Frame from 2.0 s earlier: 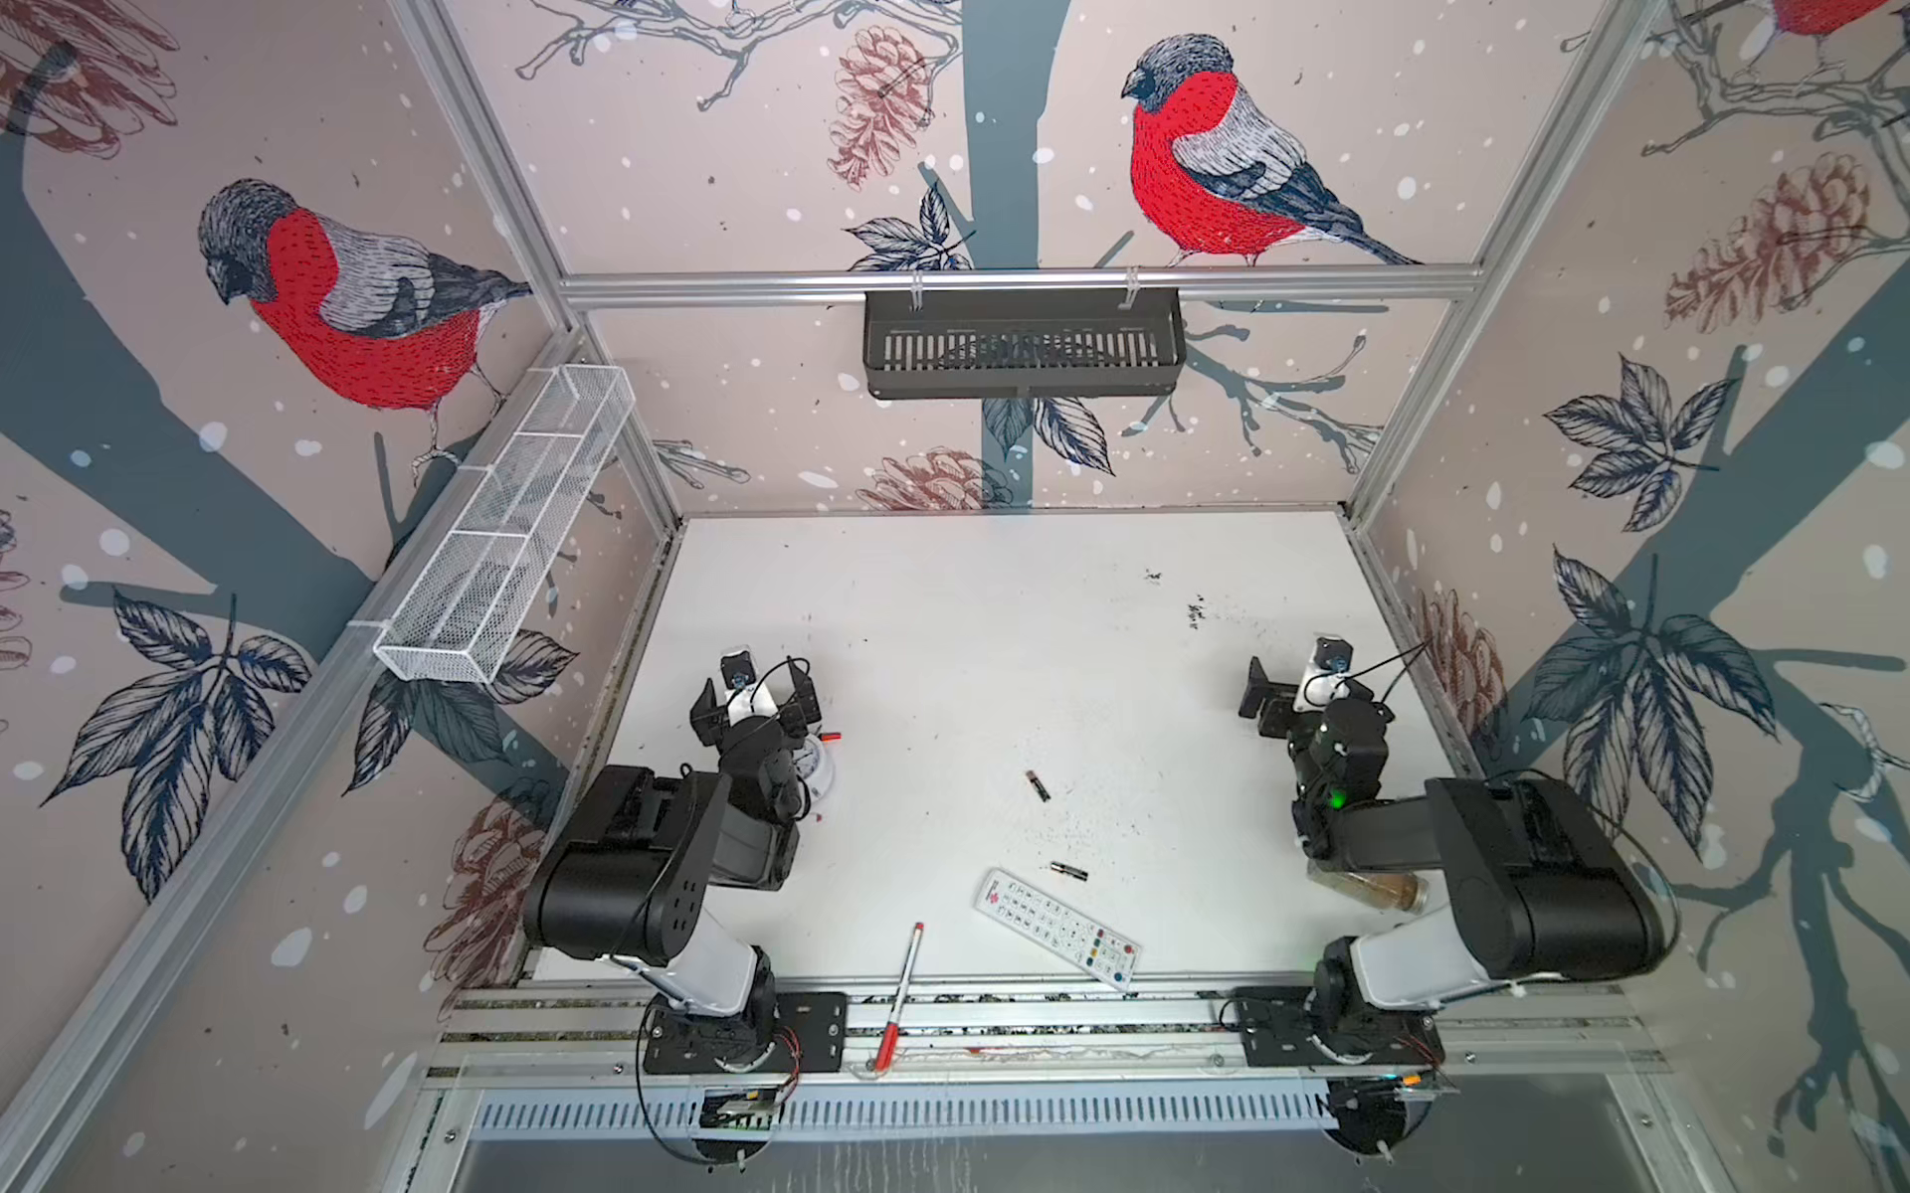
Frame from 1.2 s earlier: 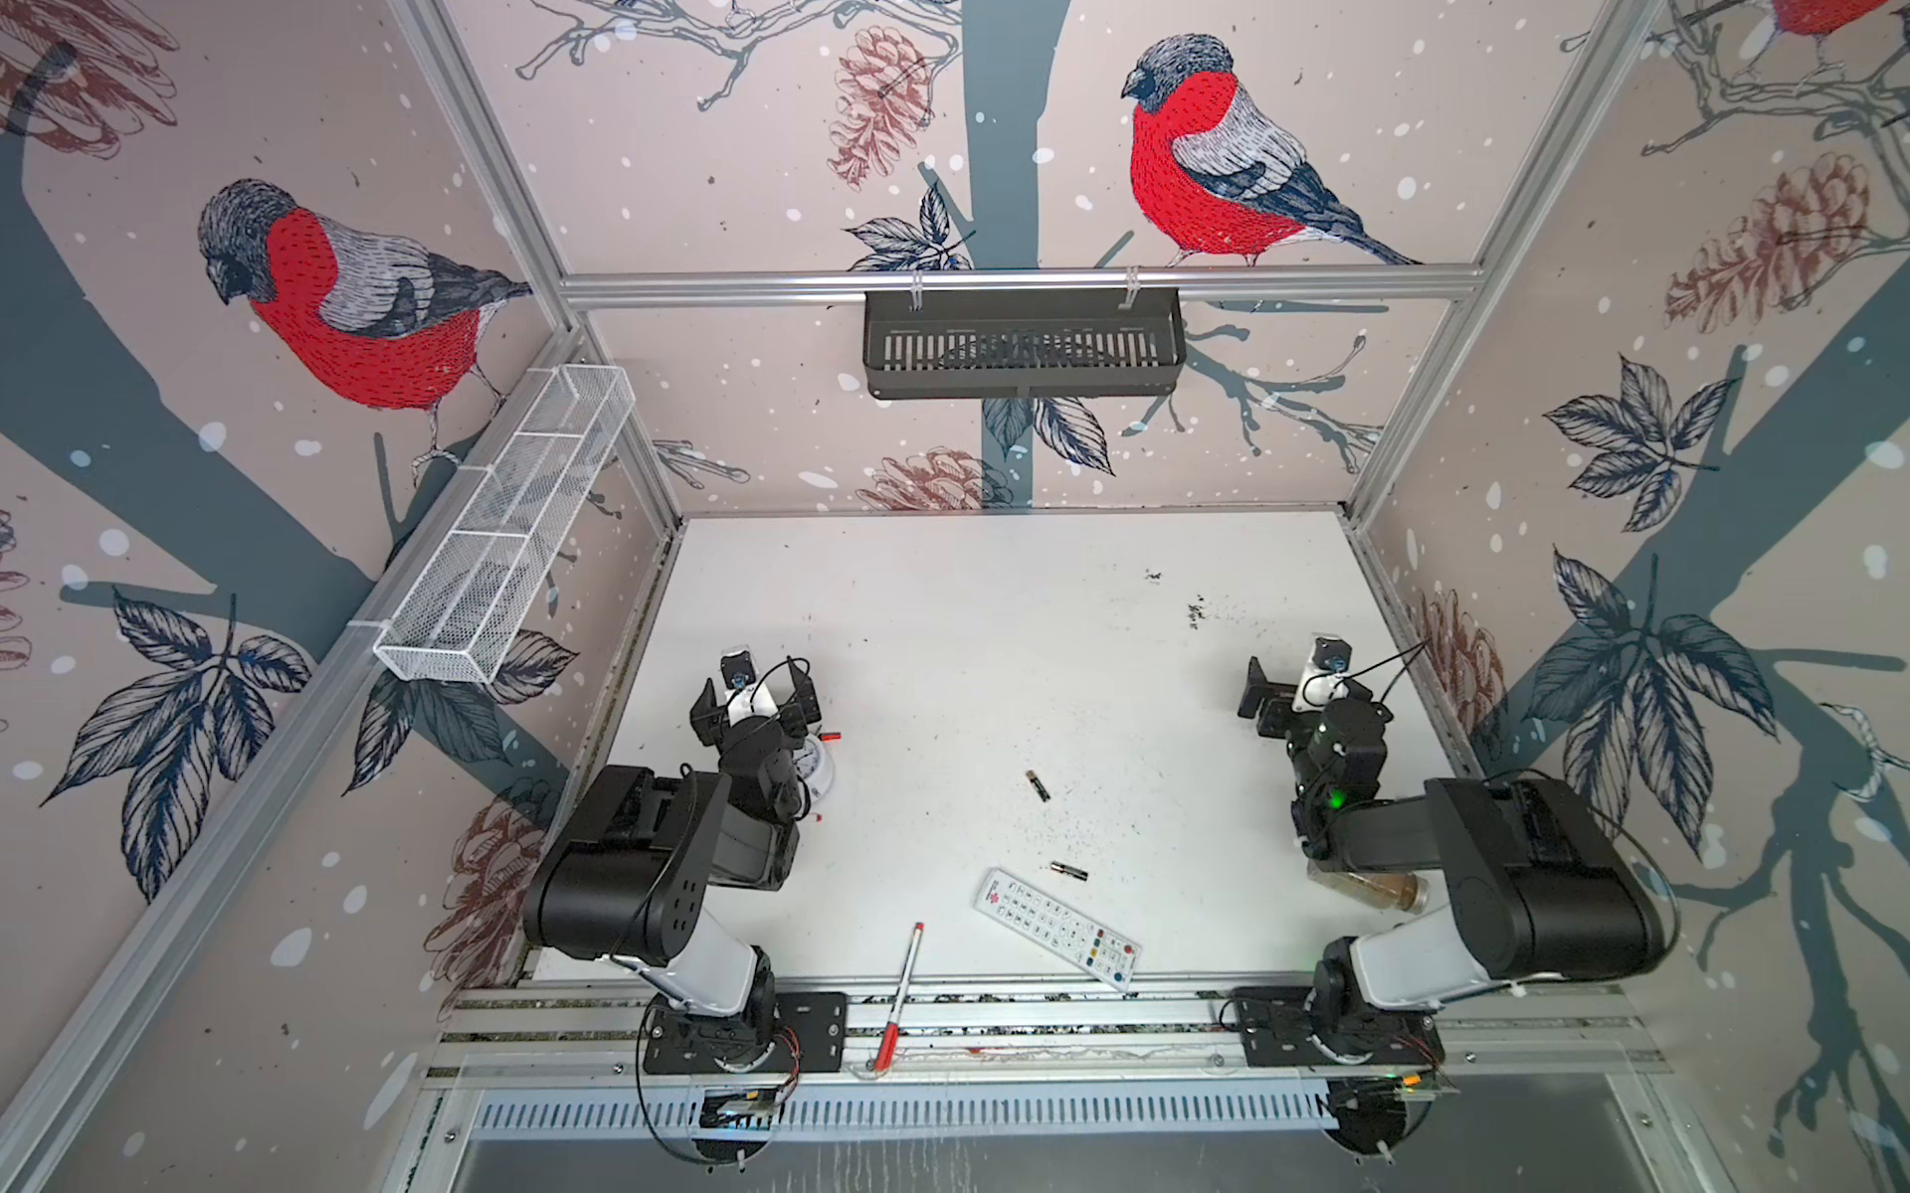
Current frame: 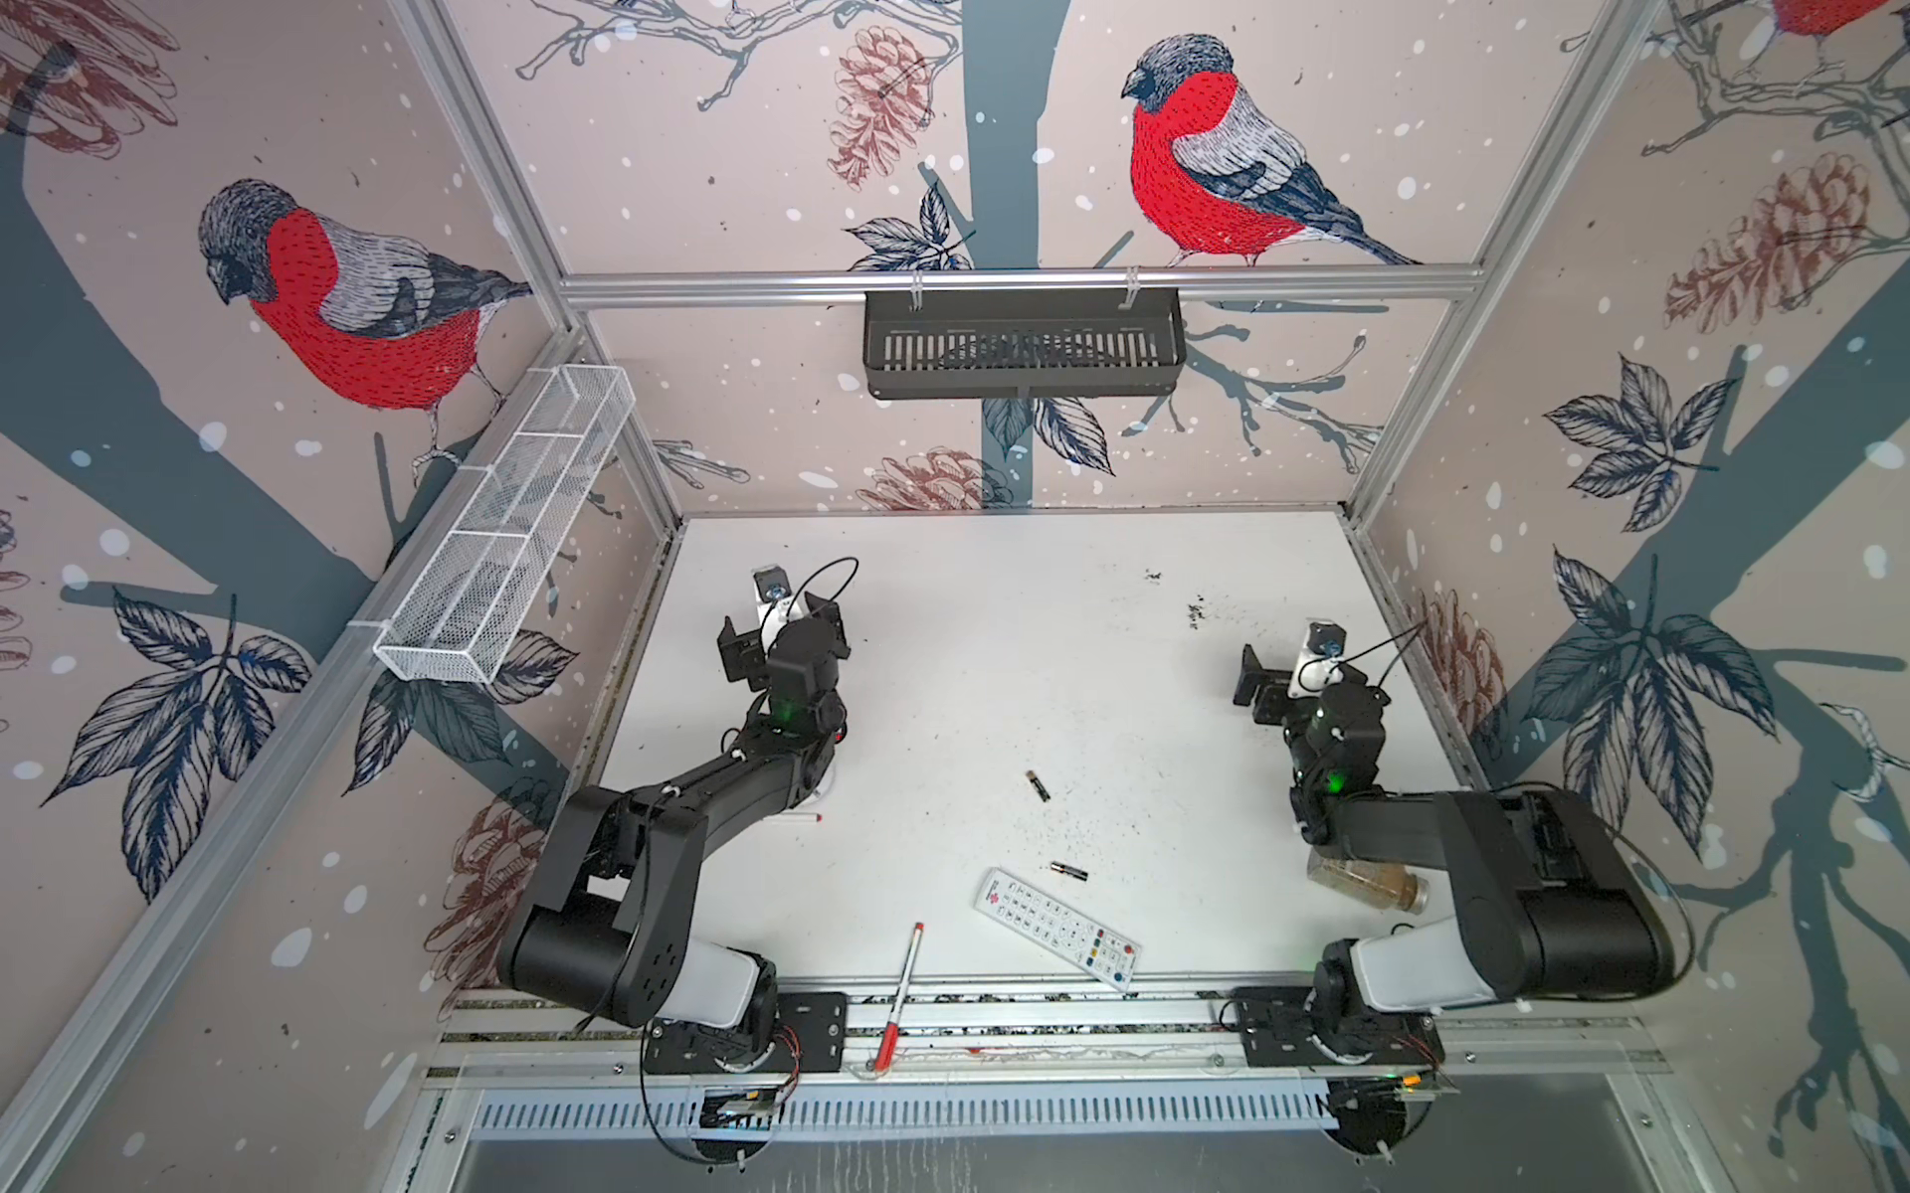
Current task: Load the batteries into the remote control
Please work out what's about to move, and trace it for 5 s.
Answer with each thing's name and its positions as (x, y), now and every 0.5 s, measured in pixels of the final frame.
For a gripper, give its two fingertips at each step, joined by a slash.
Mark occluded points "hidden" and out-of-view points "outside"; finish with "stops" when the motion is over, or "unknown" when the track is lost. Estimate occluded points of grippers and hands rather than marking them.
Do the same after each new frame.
white remote control: (1056, 925) (1056, 925) (1056, 925) (1056, 925) (1055, 893) (1049, 733) (1037, 681) (1037, 688) (1041, 687) (1049, 667) (1056, 647)
robot's left gripper: (731, 619)/(804, 597) (800, 631)/(872, 612) (830, 667)/(907, 657) (837, 675)/(915, 675) (823, 676)/(903, 676) (826, 666)/(905, 663) (883, 630)/(956, 631) (902, 616)/(970, 613) (953, 593)/(1013, 591) (1000, 607)/(1051, 609) (1002, 647)/(1052, 650)
robot's right gripper: (1249, 643)/(1322, 647) (1120, 657)/(1190, 643) (1039, 913)/(1092, 860) (1053, 968)/(1100, 913) (1043, 957)/(1061, 929) (1035, 763)/(1061, 741) (1031, 696)/(1053, 675) (1039, 721)/(1070, 690) (1087, 732)/(1135, 710) (1099, 679)/(1150, 667) (1084, 643)/(1133, 634)

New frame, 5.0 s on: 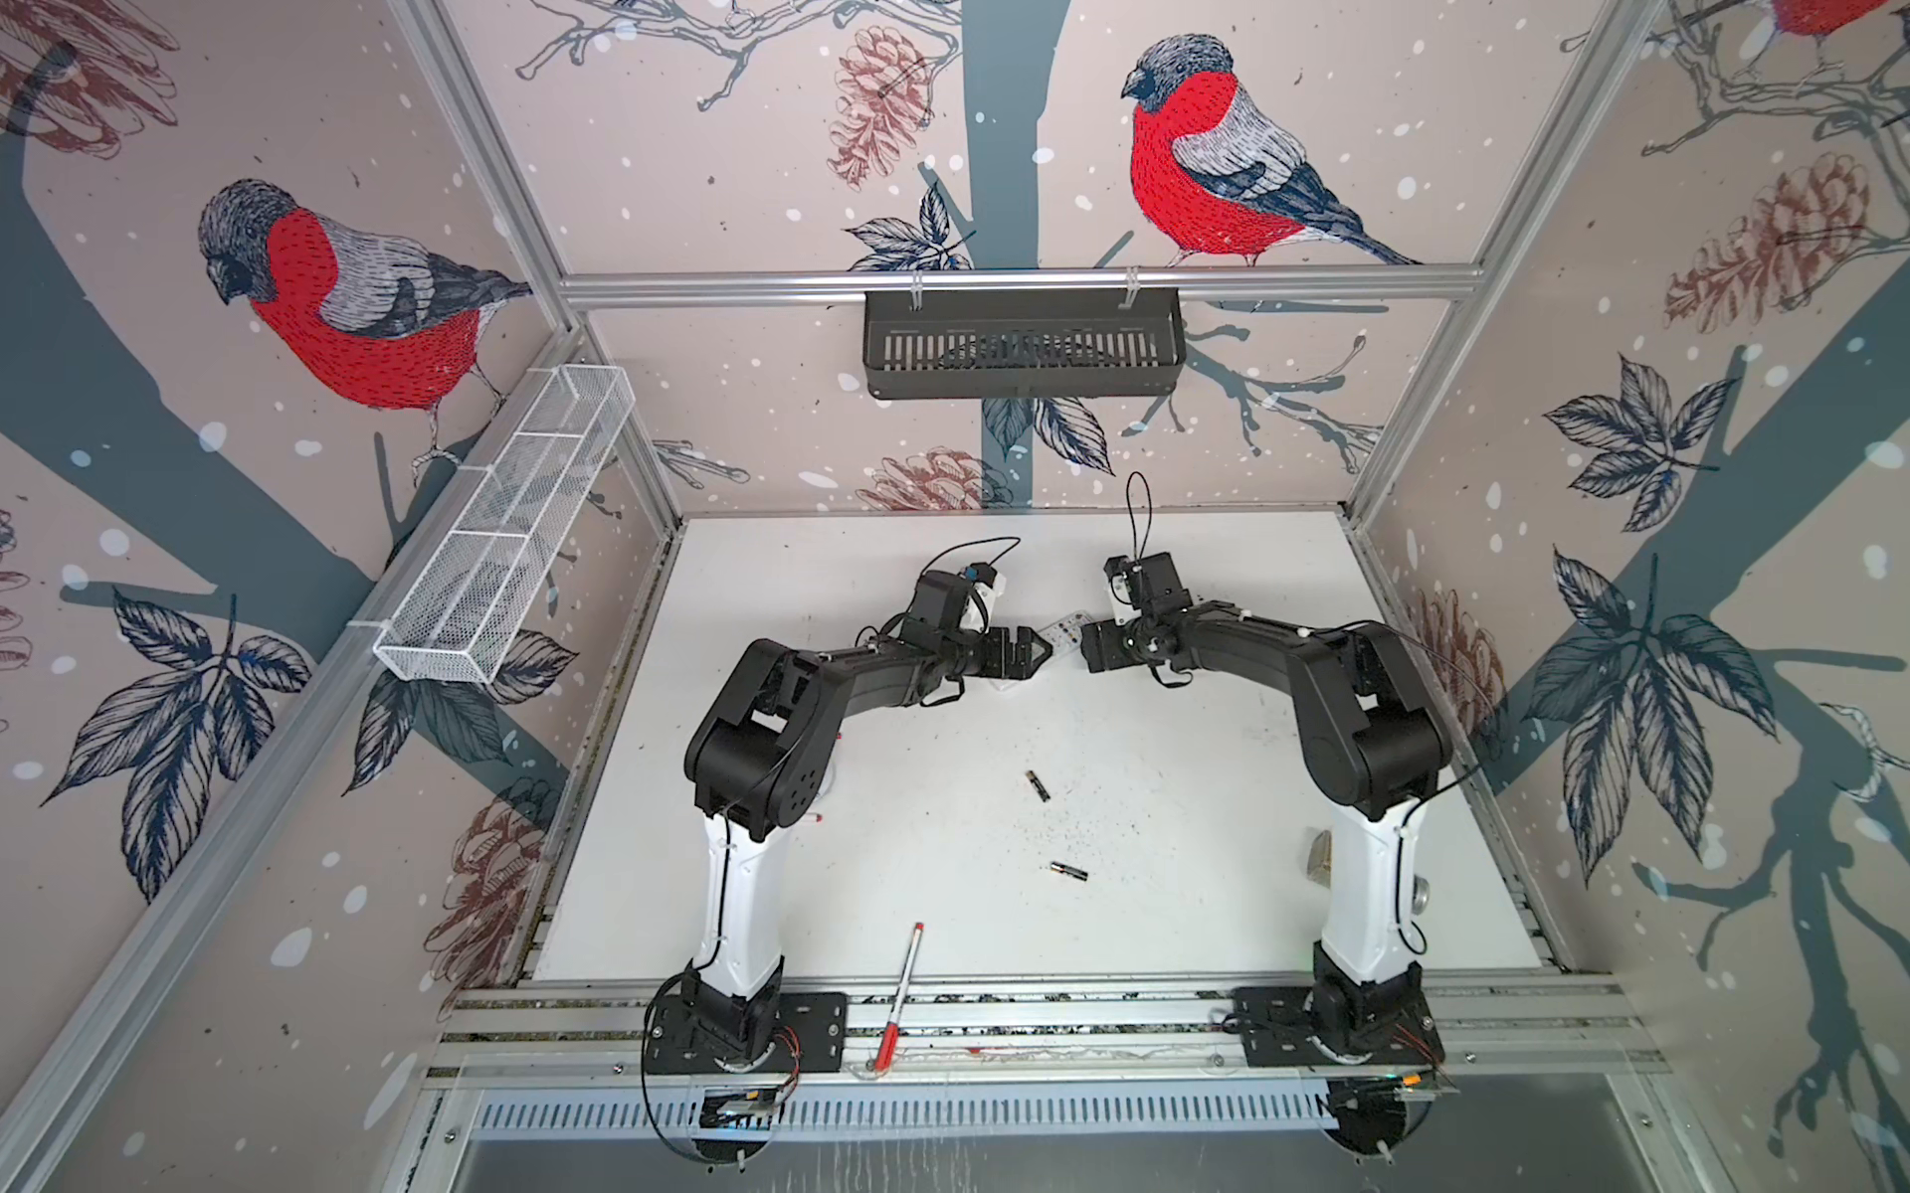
white remote control: (1056, 647) (1037, 641) (1024, 636) (1019, 636) (1014, 636) stops
robot's left gripper: (1002, 647)/(1052, 650) (1011, 676)/(1064, 683) (981, 662)/(1039, 668) (979, 675)/(1036, 684) (987, 681)/(1044, 690) (972, 651)/(1033, 662) (962, 644)/(1024, 659) (958, 648)/(1019, 664) (968, 634)/(1022, 647) (967, 609)/(1021, 621) (980, 591)/(1037, 603)
robot's right gripper: (1084, 643)/(1133, 634) (1059, 636)/(1105, 622) (1047, 631)/(1092, 616) (1046, 634)/(1091, 618) (1037, 624)/(1081, 609) (1072, 640)/(1125, 628) (1077, 657)/(1131, 645) (1089, 666)/(1145, 654) (1099, 672)/(1158, 660) (1103, 692)/(1162, 679) (1091, 703)/(1150, 688)

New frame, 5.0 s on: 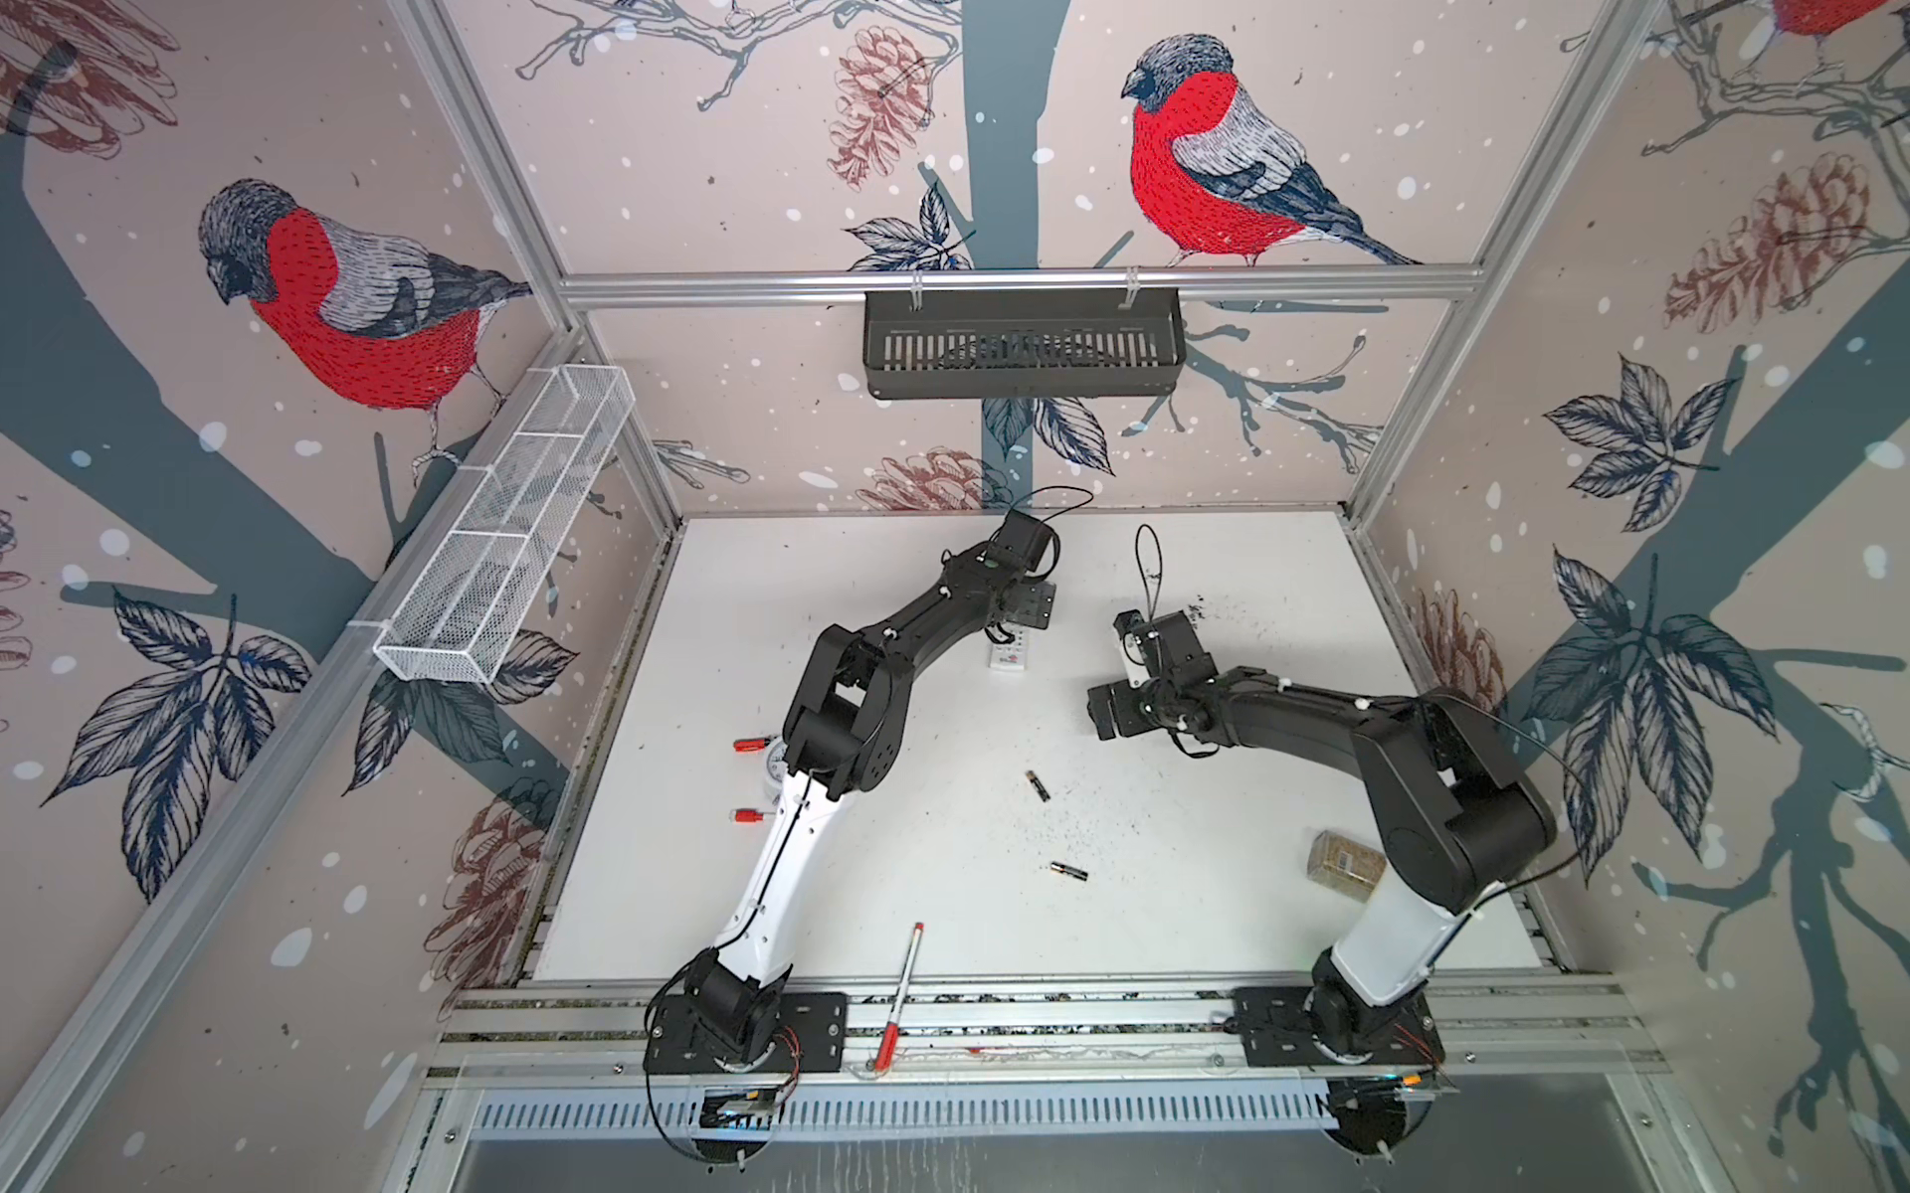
robot's left gripper: (980, 591)/(1037, 603) (994, 588)/(1036, 594) (1002, 590)/(1032, 594) (988, 581)/(1017, 585) (1009, 594)/(1025, 607) (1017, 598)/(1021, 615) (1012, 597)/(1014, 614) (993, 586)/(1015, 611) (981, 601)/(1008, 611) stops
robot's right gripper: (1091, 703)/(1150, 688) (1079, 711)/(1138, 693) (1083, 708)/(1143, 690) (1048, 708)/(1091, 676) (1004, 736)/(1024, 686) (987, 727)/(995, 671) (968, 713)/(969, 680) (962, 667)/(973, 646) (971, 674)/(993, 653) (983, 678)/(1008, 655) (993, 685)/(1040, 643)

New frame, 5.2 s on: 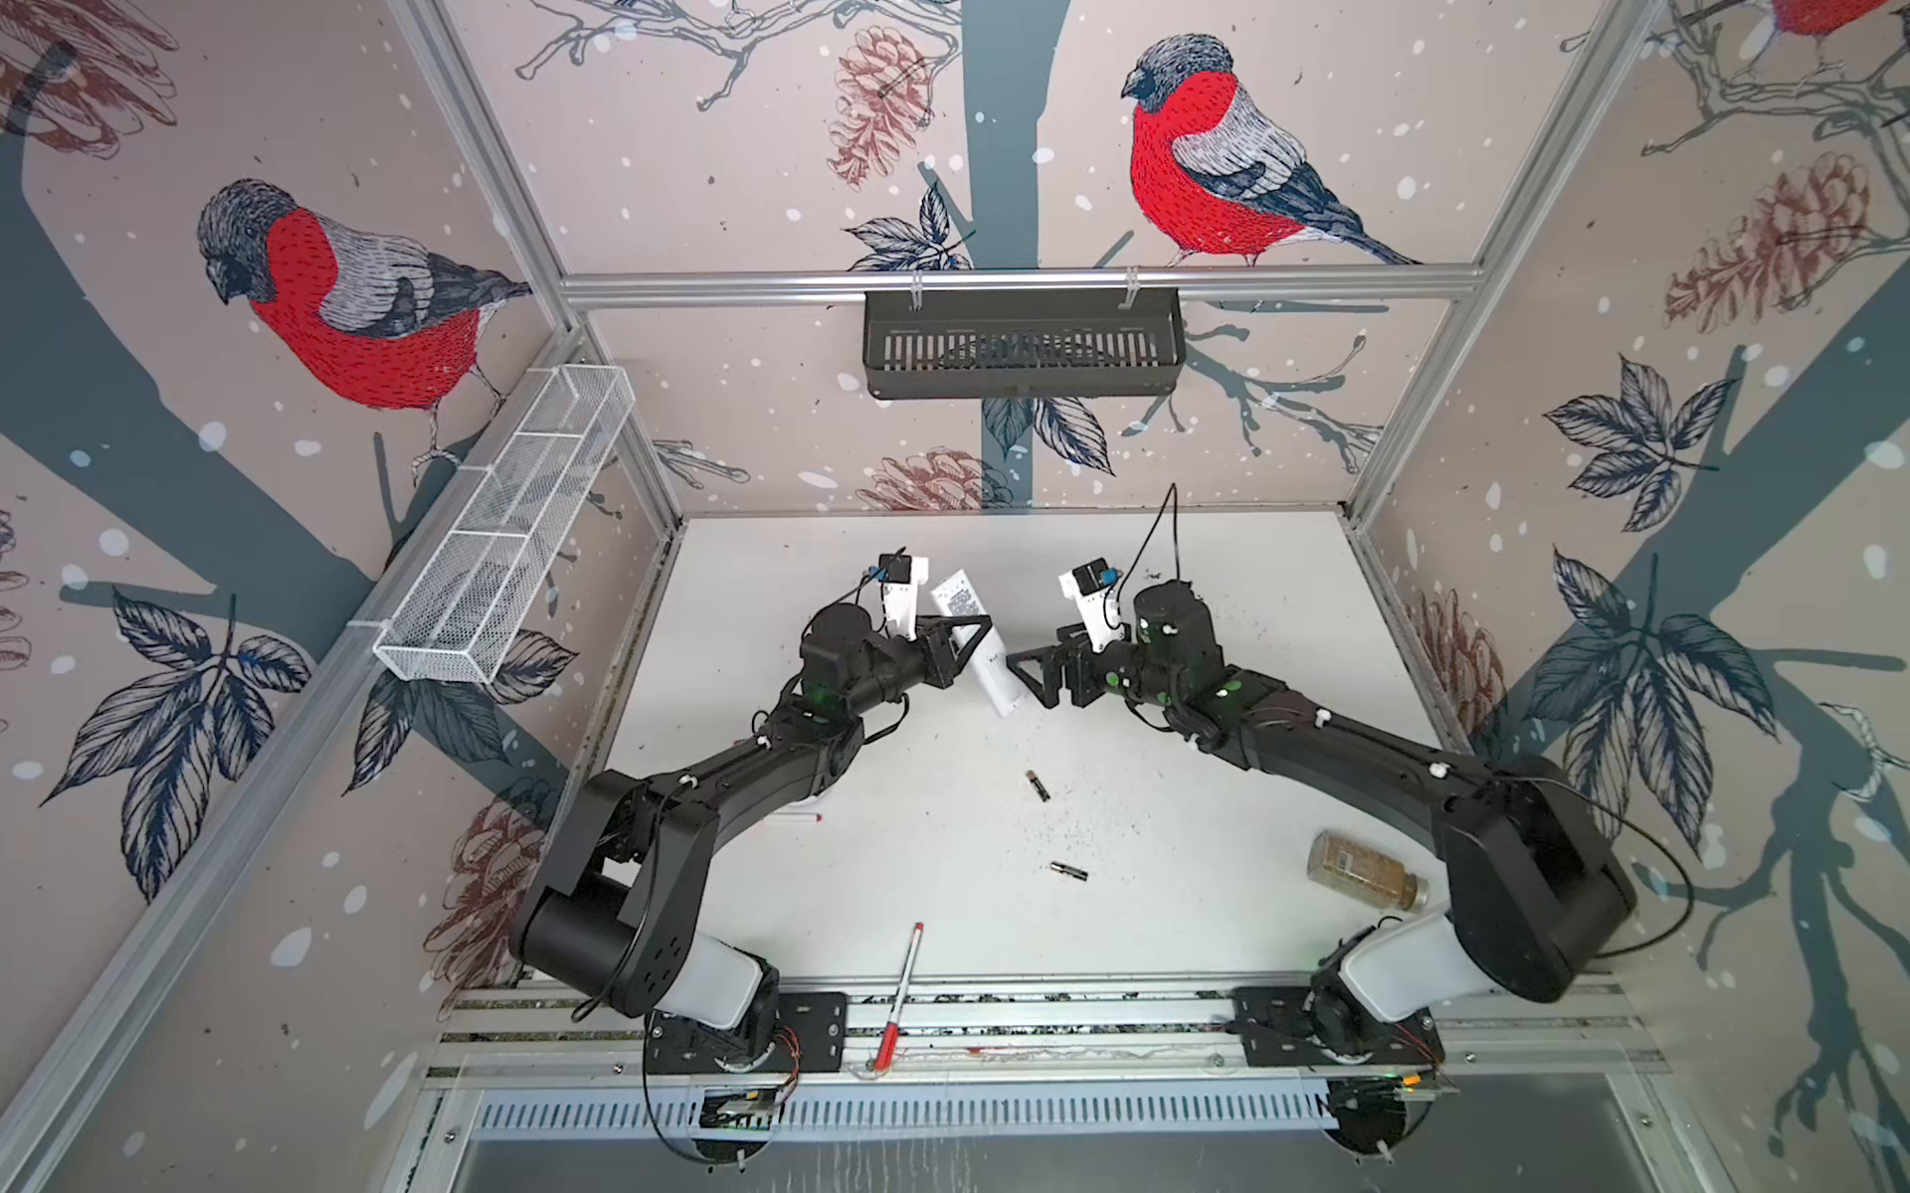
white remote control: (976, 644) (962, 644) (948, 652) (940, 668) stops
robot's left gripper: (980, 619)/(989, 620) (958, 620)/(967, 621) (948, 622)/(957, 622) (955, 661)/(966, 663) (944, 655)/(955, 657) (935, 654)/(946, 655) (925, 646)/(936, 646) (918, 645)/(929, 645) (921, 658)/(933, 657) (934, 655)/(946, 655) (932, 644)/(944, 645)
robot's right gripper: (1010, 662)/(1056, 635) (986, 657)/(1019, 655) (966, 654)/(999, 657) (963, 660)/(1009, 668) (975, 667)/(1022, 675) (967, 663)/(1010, 668) (953, 668)/(992, 674) (943, 673)/(979, 682) (947, 685)/(986, 692) (967, 692)/(1007, 698) (980, 691)/(1019, 697)

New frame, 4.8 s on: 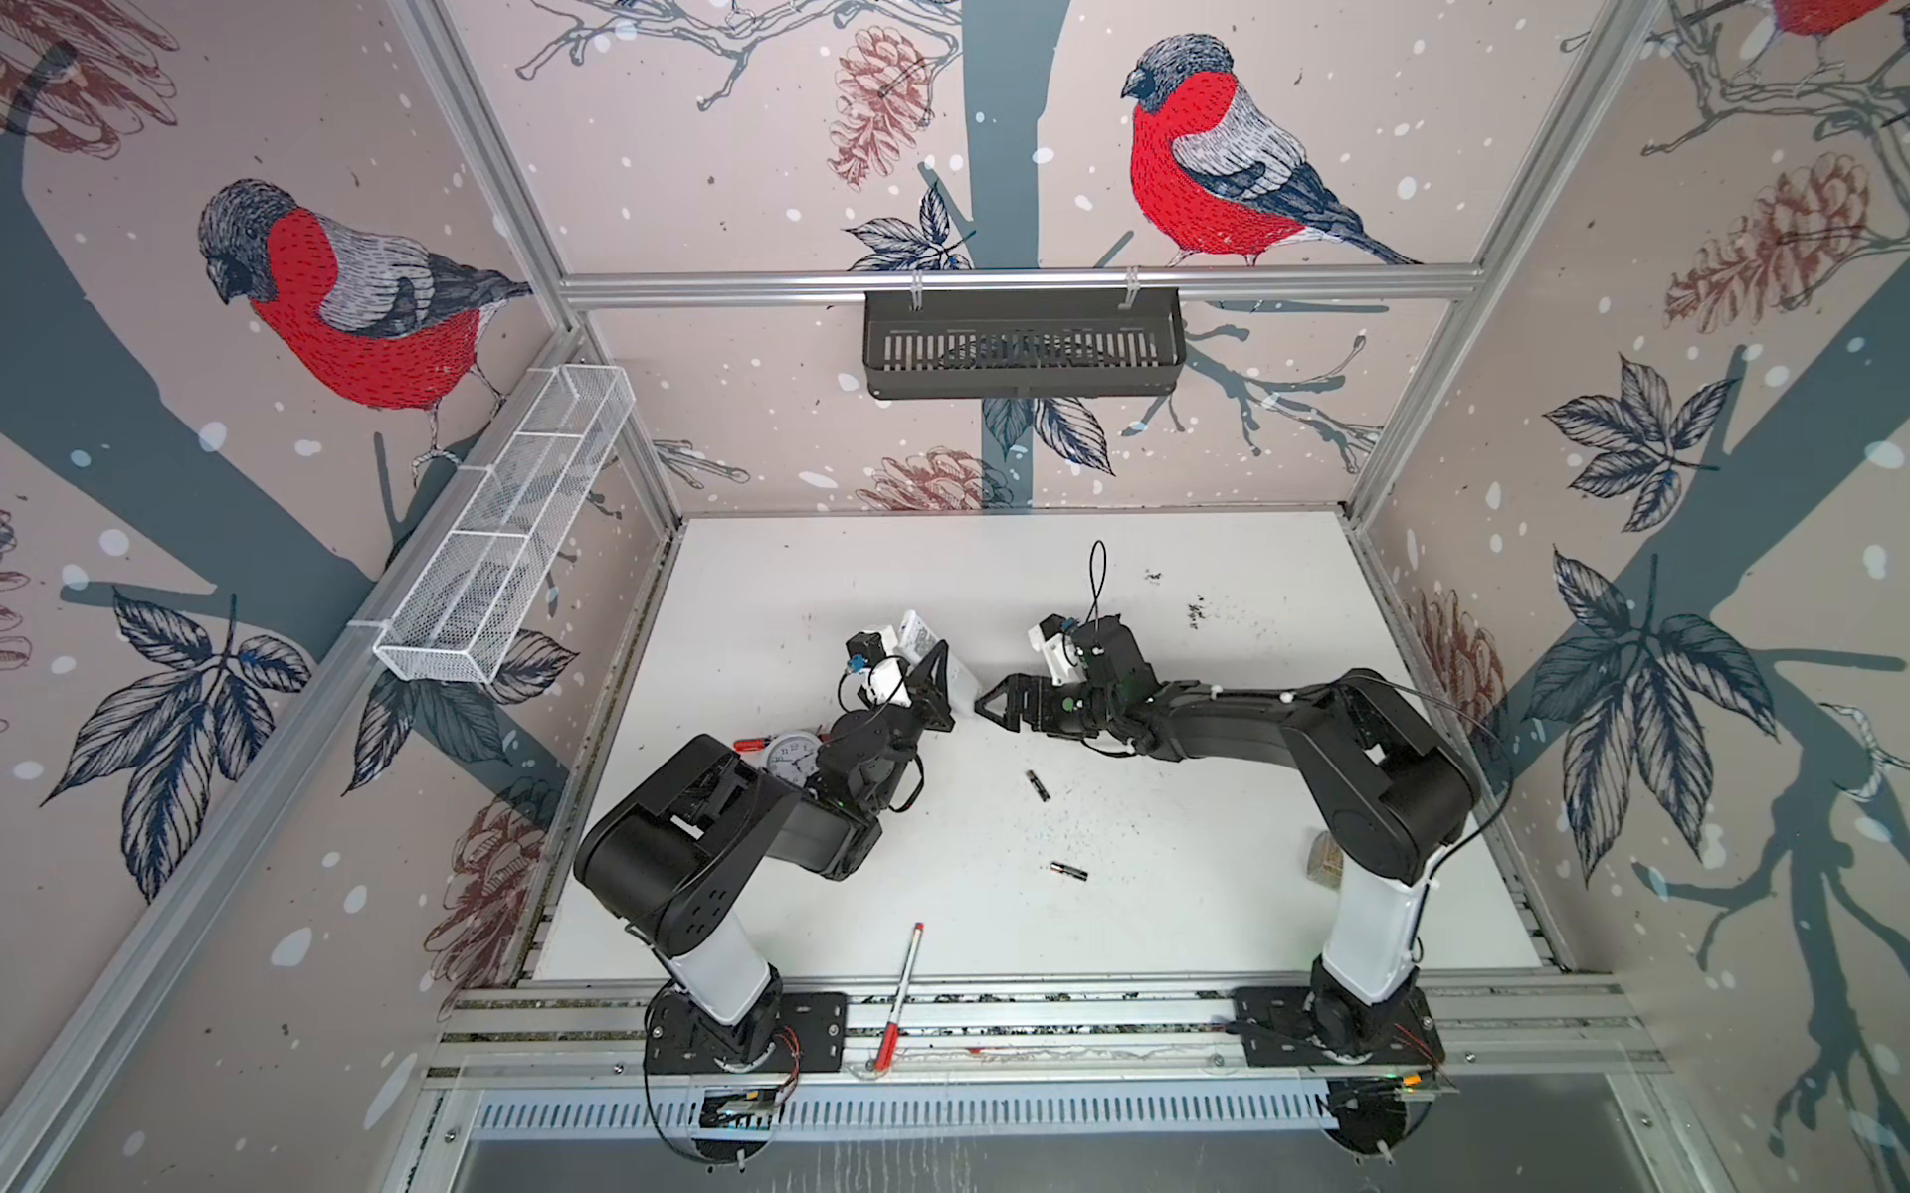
robot's right gripper: (980, 703)/(1022, 710) (967, 670)/(997, 675) (953, 674)/(980, 680) (944, 674)/(975, 680) (947, 686)/(993, 685) (960, 691)/(1008, 689) (975, 693)/(1022, 689) (982, 692)/(1028, 689) (967, 675)/(1002, 675) (953, 680)/(986, 685) (944, 684)/(977, 691)

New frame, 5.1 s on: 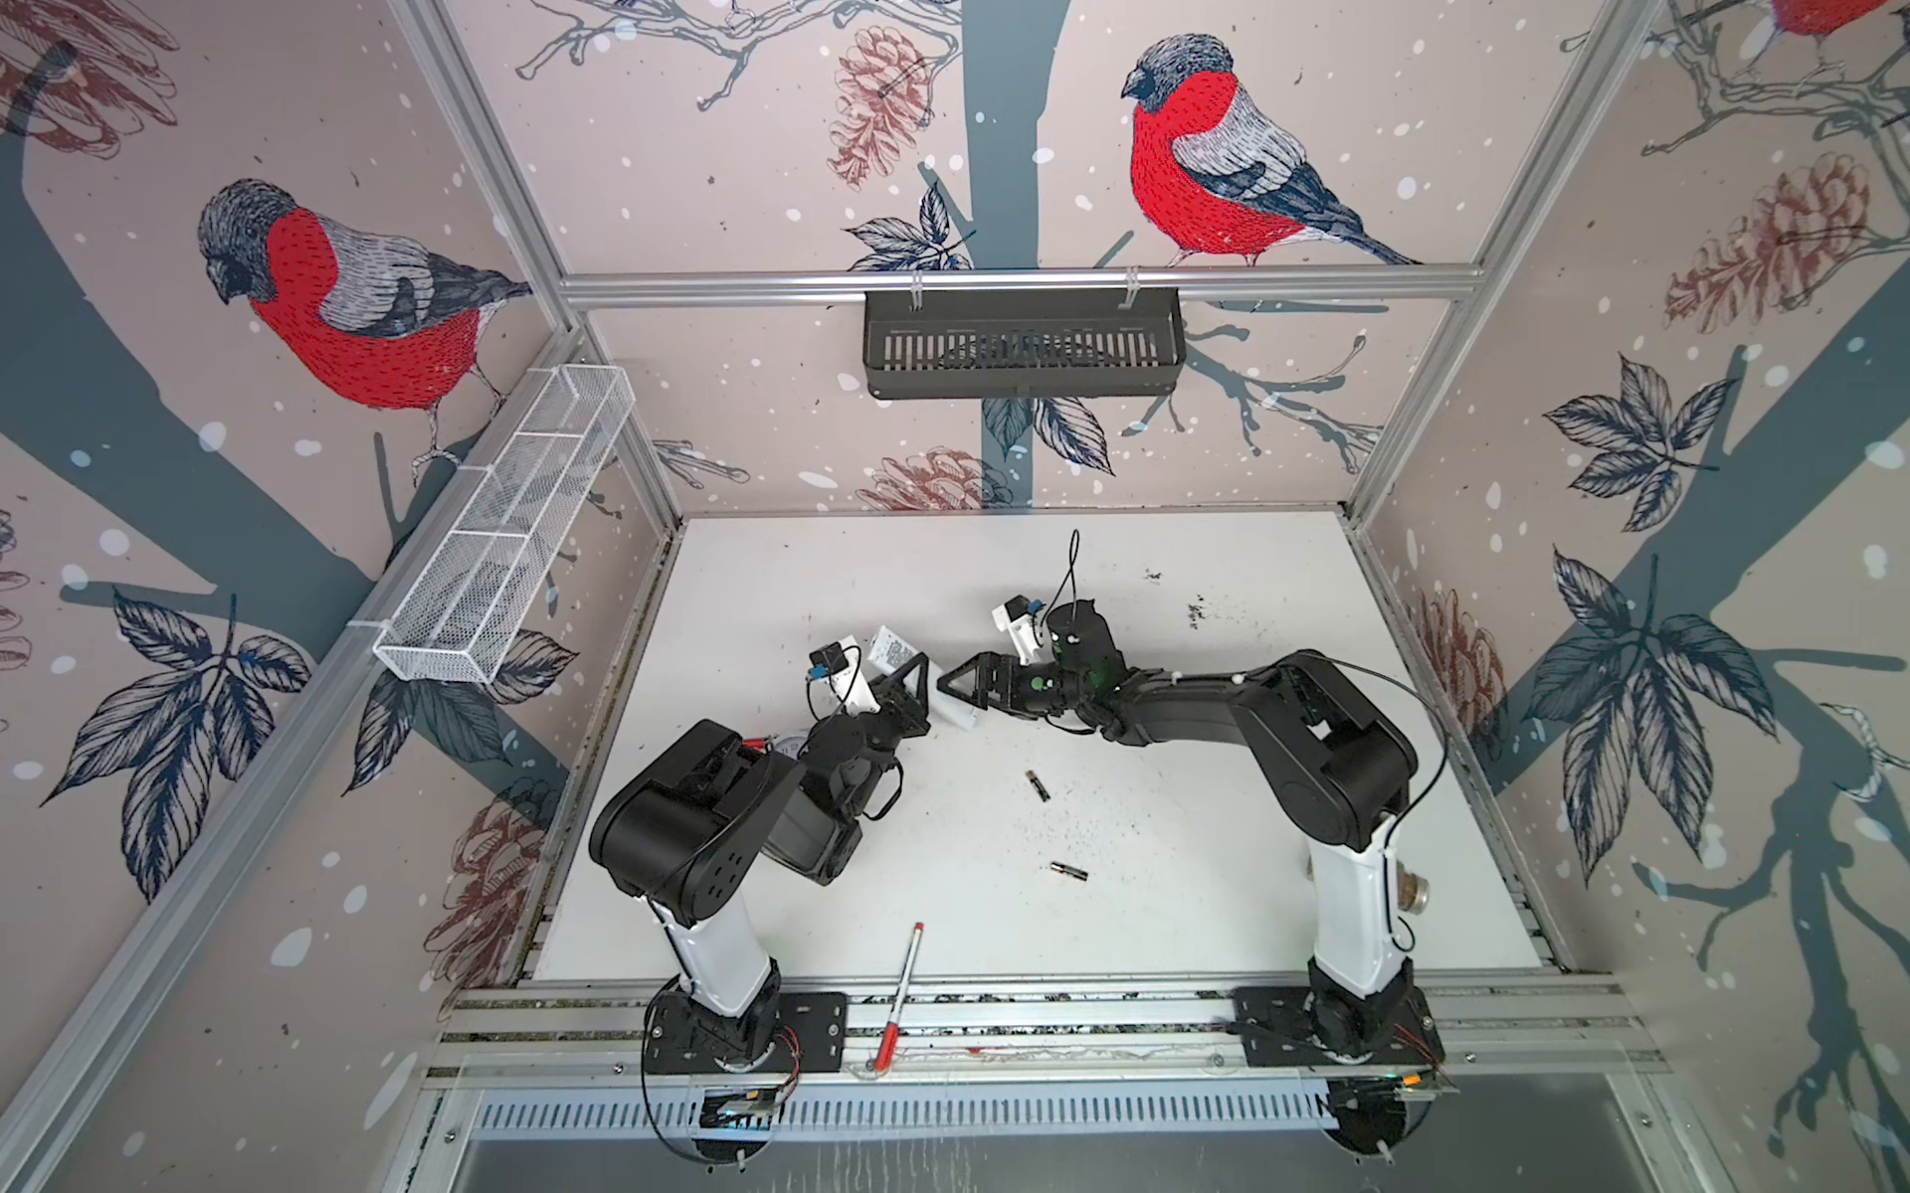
robot's left gripper: (919, 659)/(928, 657) (914, 666)/(924, 664) (925, 661)/(937, 661) (937, 667)/(949, 668) (948, 671)/(960, 673) (954, 668)/(966, 670) (963, 661)/(975, 663) (966, 655)/(977, 657) (954, 655)/(965, 656) (948, 646)/(957, 646) (940, 645)/(950, 644)
robot's right gripper: (943, 684)/(976, 692) (935, 691)/(982, 691) (945, 690)/(997, 680) (959, 690)/(1009, 680) (971, 695)/(1020, 686) (978, 693)/(1027, 683) (985, 688)/(1033, 679) (999, 694)/(1049, 687) (991, 680)/(1032, 677) (978, 678)/(1009, 678) (965, 672)/(992, 676)

